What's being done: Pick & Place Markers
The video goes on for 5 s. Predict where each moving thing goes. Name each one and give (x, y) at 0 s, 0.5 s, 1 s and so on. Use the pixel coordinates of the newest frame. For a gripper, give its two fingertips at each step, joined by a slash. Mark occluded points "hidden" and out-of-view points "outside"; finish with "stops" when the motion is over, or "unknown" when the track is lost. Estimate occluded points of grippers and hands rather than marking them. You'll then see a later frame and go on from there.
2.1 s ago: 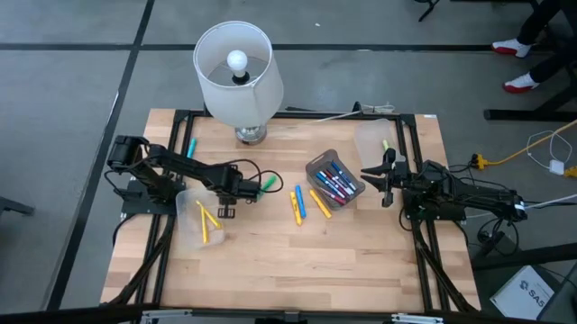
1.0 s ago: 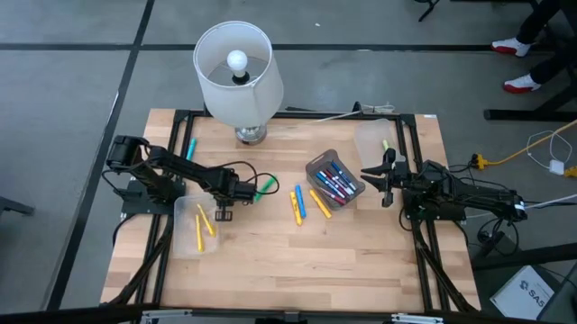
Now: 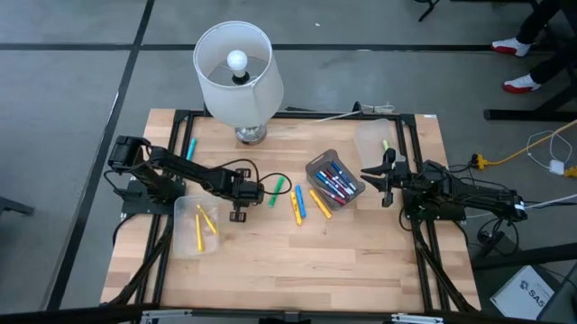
robot's left gripper: (249, 197)/(249, 198) (269, 197)/(269, 198) (288, 194)/(288, 195) (300, 189)/(300, 191) (306, 185)/(306, 186) (309, 182)/(309, 184) (327, 183)/(327, 184) (332, 180)/(332, 182) (333, 177)/(333, 178) stops

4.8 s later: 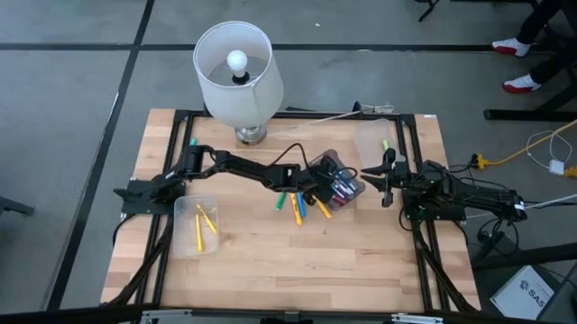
robot's left gripper: (335, 178)/(335, 179) (337, 174)/(336, 177) (335, 170)/(333, 175) (341, 170)/(340, 174) (323, 175)/(322, 180) (292, 175)/(291, 180) (251, 162)/(253, 167) (217, 154)/(223, 161) (201, 153)/(208, 160) (196, 153)/(204, 157) (193, 153)/(202, 157)

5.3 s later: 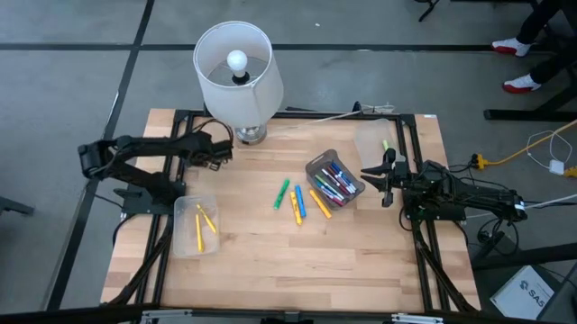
robot's left gripper: (190, 152)/(199, 156) (191, 150)/(200, 153) (187, 156)/(196, 158) (187, 158)/(196, 161) (189, 158)/(197, 161) (190, 157)/(197, 162) (193, 158)/(199, 163) (196, 163)/(204, 165) (197, 169)/(205, 167) (189, 159)/(196, 153) (184, 155)/(187, 148)

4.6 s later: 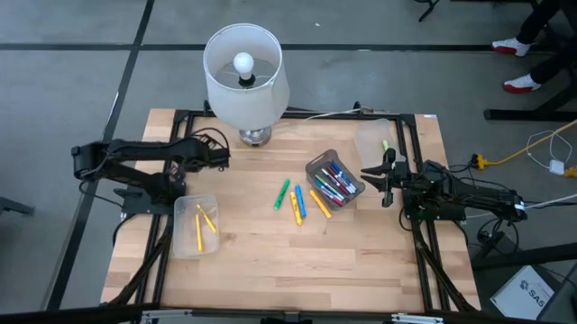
robot's left gripper: (188, 157)/(194, 151) (184, 156)/(187, 148) (191, 170)/(195, 162) (193, 165)/(197, 158) (199, 152)/(200, 143) (193, 146)/(193, 138) (194, 150)/(194, 142) (193, 146)/(196, 138) (197, 155)/(198, 147) (187, 152)/(190, 144) (185, 146)/(193, 143)

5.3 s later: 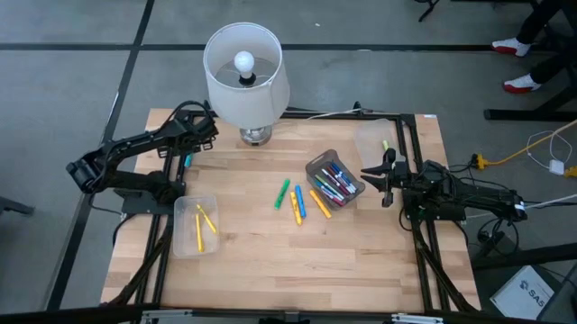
teal marker: (190, 152) (190, 152) hidden (196, 151) (194, 152) (194, 152) (195, 152) (213, 146) (238, 138) stops
robot's left gripper: (180, 149)/(189, 147) (177, 152)/(186, 152) (177, 156)/(185, 156) (179, 155)/(188, 155) (194, 148)/(202, 148) (175, 156)/(183, 155) (184, 156)/(193, 155) (196, 152)/(204, 151) (206, 148)/(214, 148) (213, 141)/(220, 137) (212, 150)/(219, 146)

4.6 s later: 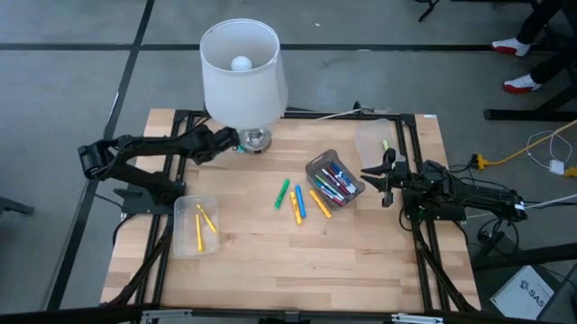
robot's left gripper: (216, 142)/(223, 137) (211, 153)/(217, 149) (206, 162)/(212, 156) (206, 155)/(210, 149) (215, 153)/(219, 146) (225, 158)/(227, 150) (226, 153)/(228, 146) (229, 151)/(231, 144) (231, 150)/(233, 142) stops

